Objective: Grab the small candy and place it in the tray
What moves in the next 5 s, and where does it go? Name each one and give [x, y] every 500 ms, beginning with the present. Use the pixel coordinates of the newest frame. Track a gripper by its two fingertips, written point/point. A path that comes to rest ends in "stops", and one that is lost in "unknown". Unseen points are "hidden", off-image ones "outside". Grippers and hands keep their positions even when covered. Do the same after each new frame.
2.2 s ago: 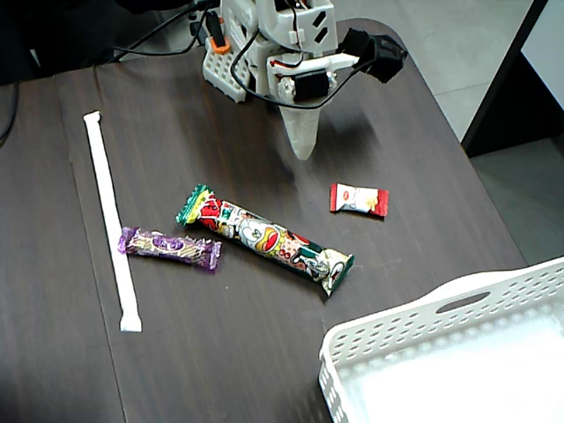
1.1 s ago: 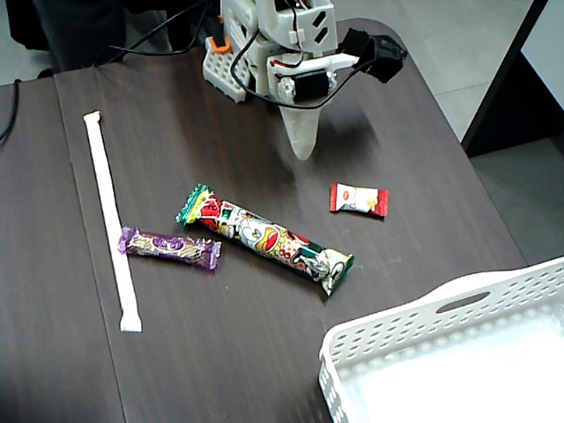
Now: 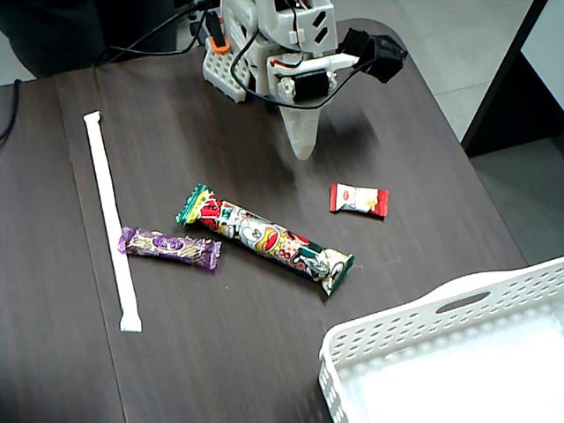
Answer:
white robot gripper: [303, 159]/[301, 152] [303, 159]/[301, 152] [303, 159]/[301, 152] [303, 159]/[301, 152] [306, 161]/[304, 155] [315, 162]/[312, 156] [324, 156]/[322, 150] [333, 149]/[331, 143] [344, 156]/[343, 150] [356, 166]/[355, 160] [356, 183]/[355, 169]

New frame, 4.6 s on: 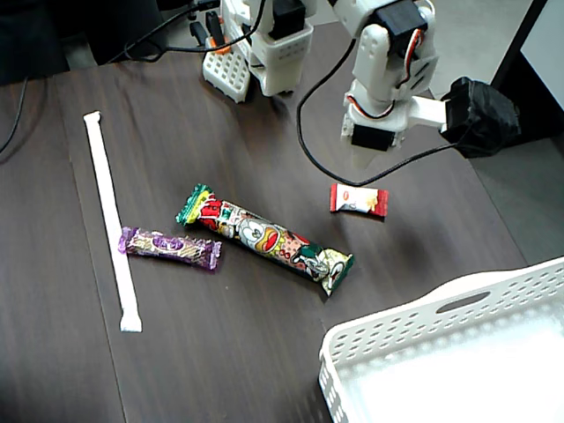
small red and white candy: [359, 200] [359, 200] [359, 200] [359, 200] [359, 200] [359, 200] [358, 202] [358, 204] [360, 203] [367, 197] [399, 184]
white robot gripper: [359, 168]/[357, 162] [355, 187]/[354, 171] [351, 205]/[351, 180] [349, 220]/[350, 187] [350, 220]/[352, 187] [347, 224]/[348, 192] [347, 222]/[349, 194] [348, 219]/[350, 195] [352, 215]/[353, 195] [360, 209]/[360, 189] [390, 196]/[388, 179]

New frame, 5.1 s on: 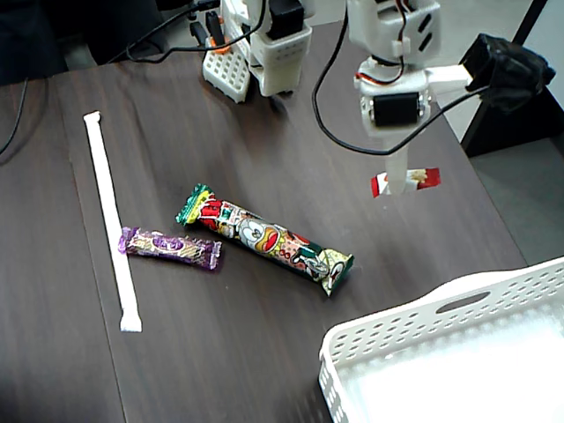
small red and white candy: [405, 182] [483, 243] [512, 331] [486, 397] stops
white robot gripper: [397, 194]/[394, 177] [478, 257]/[471, 239] [505, 346]/[498, 328] [524, 358]/[487, 311] [475, 286]/[461, 264] [430, 198]/[426, 189] [375, 168]/[372, 161] [320, 138]/[318, 133] [311, 140]/[309, 134] [303, 147]/[302, 141] [299, 157]/[298, 151]

